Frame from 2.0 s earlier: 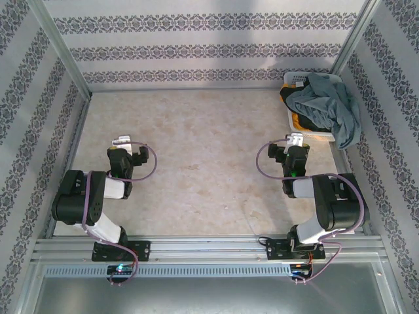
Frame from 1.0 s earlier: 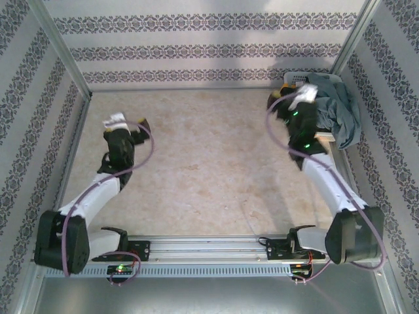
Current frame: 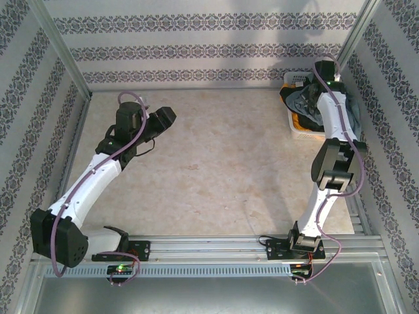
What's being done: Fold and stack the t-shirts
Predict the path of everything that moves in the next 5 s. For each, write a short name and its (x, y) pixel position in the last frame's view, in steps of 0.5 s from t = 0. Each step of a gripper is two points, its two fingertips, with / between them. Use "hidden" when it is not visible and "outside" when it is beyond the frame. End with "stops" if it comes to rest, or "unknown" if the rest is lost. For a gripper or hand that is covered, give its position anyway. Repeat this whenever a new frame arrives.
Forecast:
grey-blue t-shirt: (327, 107) (298, 82) (235, 110) (173, 138) (160, 143) (160, 144) (160, 146) (160, 148) (162, 148) (169, 137) (179, 125)
robot's left gripper: (166, 120)/(174, 114) (166, 124)/(173, 118) (144, 131)/(155, 123) (140, 163)/(151, 155) (160, 169)/(174, 162) (166, 153)/(175, 150) (157, 145)/(157, 145) (137, 147)/(138, 147) (136, 146)/(136, 145) (170, 97)/(170, 97) (214, 59)/(215, 59)
robot's right gripper: (314, 102)/(314, 102) (305, 38)/(306, 38) (186, 67)/(187, 67) (190, 127)/(200, 129) (211, 145)/(221, 149) (207, 150)/(216, 153) (210, 146)/(219, 150) (184, 146)/(197, 144) (210, 148)/(211, 148) (243, 138)/(250, 139) (222, 124)/(237, 128)

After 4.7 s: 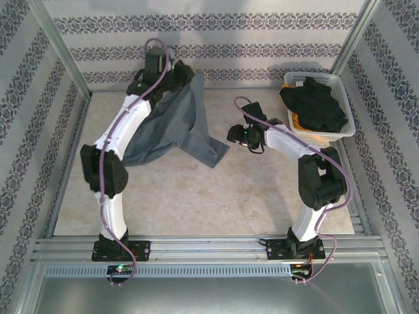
grey-blue t-shirt: (174, 127) (184, 124) (193, 121) (201, 112) (220, 92) (198, 102) (185, 135) (185, 135) (185, 135) (181, 138) (177, 139)
robot's left gripper: (193, 73)/(193, 73) (219, 62)/(219, 62) (217, 65)/(217, 65) (206, 60)/(206, 60) (189, 42)/(189, 41) (145, 53)/(149, 47) (120, 132)/(133, 121) (132, 175)/(140, 167) (133, 177)/(140, 171) (130, 175)/(130, 175) (118, 174)/(118, 174)
robot's right gripper: (231, 137)/(244, 142) (218, 129)/(235, 129) (234, 133)/(250, 131) (240, 125)/(241, 125) (285, 60)/(287, 61) (168, 130)/(173, 129) (187, 138)/(195, 139) (225, 127)/(233, 130) (226, 126)/(234, 129) (236, 128)/(245, 132) (249, 145)/(259, 149)

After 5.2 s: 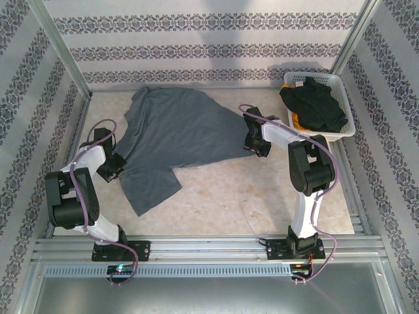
grey-blue t-shirt: (177, 139) (176, 138) (176, 137) (196, 104) (194, 116) (200, 114) (183, 56) (188, 120) (189, 146) stops
robot's left gripper: (118, 174)/(118, 174) (120, 172)/(120, 172) (123, 162)/(123, 162) (104, 107)/(105, 107) (75, 76)/(75, 76) (110, 66)/(110, 66) (77, 51)/(77, 51) (119, 158)/(126, 147) (144, 194)/(153, 186) (159, 227)/(172, 223) (170, 229)/(175, 228)
robot's right gripper: (251, 149)/(262, 153) (251, 150)/(259, 153) (255, 142)/(255, 142) (278, 78)/(278, 78) (315, 63)/(315, 64) (284, 43)/(285, 43) (310, 49)/(310, 49) (278, 138)/(287, 146) (267, 143)/(278, 148) (262, 154)/(273, 159) (264, 155)/(274, 160)

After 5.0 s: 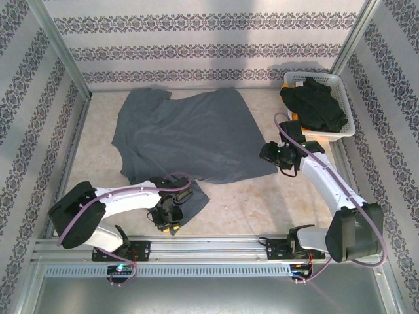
grey-blue t-shirt: (189, 146) (185, 148) (185, 149) (189, 150) (196, 152) (196, 148) (196, 139) (195, 137) stops
robot's left gripper: (170, 229)/(175, 228) (145, 222)/(145, 222) (138, 217)/(138, 217) (137, 217)/(138, 217) (139, 218)/(139, 218) (141, 185)/(142, 185) (138, 149)/(138, 149) (135, 140)/(136, 140) (136, 133)/(140, 130) (125, 174)/(135, 165) (130, 182)/(133, 176)
robot's right gripper: (264, 155)/(274, 160) (272, 167)/(280, 173) (273, 169)/(280, 173) (276, 170)/(277, 171) (286, 189)/(286, 190) (283, 173)/(283, 174) (279, 152)/(279, 153) (275, 147)/(276, 147) (270, 136)/(275, 140) (274, 147)/(284, 154) (272, 160)/(279, 166)

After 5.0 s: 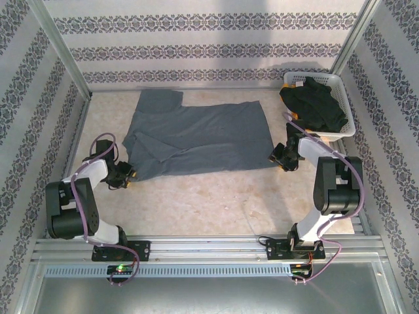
grey-blue t-shirt: (194, 136) (195, 138) (196, 143) (198, 153) (198, 154) (198, 154) (198, 154) (198, 154) (198, 154) (197, 155) (189, 162)
robot's left gripper: (130, 181)/(133, 176) (125, 172)/(125, 171) (123, 177)/(123, 177) (115, 190)/(122, 179) (153, 178)/(159, 167) (159, 179)/(162, 171) (163, 167)/(163, 167) (174, 145)/(174, 145) (175, 154)/(182, 150) (152, 168)/(158, 163) (137, 181)/(140, 177)
robot's right gripper: (272, 161)/(279, 166) (276, 163)/(276, 163) (279, 176)/(279, 176) (278, 181)/(288, 186) (235, 155)/(244, 159) (225, 156)/(233, 159) (226, 156)/(233, 159) (225, 155)/(231, 158) (225, 156)/(231, 160) (239, 171)/(243, 174) (232, 188)/(237, 190)

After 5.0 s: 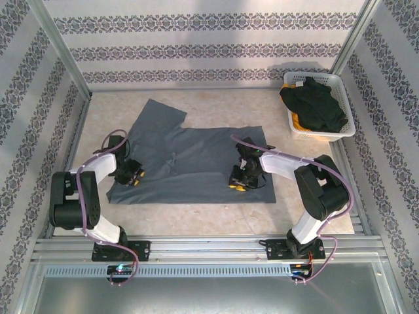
grey-blue t-shirt: (189, 162) (183, 170) stops
robot's left gripper: (138, 181)/(141, 176) (124, 164)/(130, 156) (136, 117)/(141, 111) (140, 107)/(145, 101) (141, 108)/(149, 102) (144, 114)/(148, 112) (151, 118)/(152, 118) (153, 115)/(153, 115) (152, 116)/(152, 116) (147, 114)/(147, 114) (147, 115)/(147, 115)
robot's right gripper: (232, 187)/(237, 189) (234, 171)/(242, 175) (233, 131)/(240, 136) (234, 138)/(242, 143) (234, 142)/(242, 146) (236, 140)/(243, 145) (248, 133)/(255, 138) (254, 130)/(261, 136) (254, 134)/(261, 140) (254, 132)/(260, 136) (254, 132)/(256, 134)

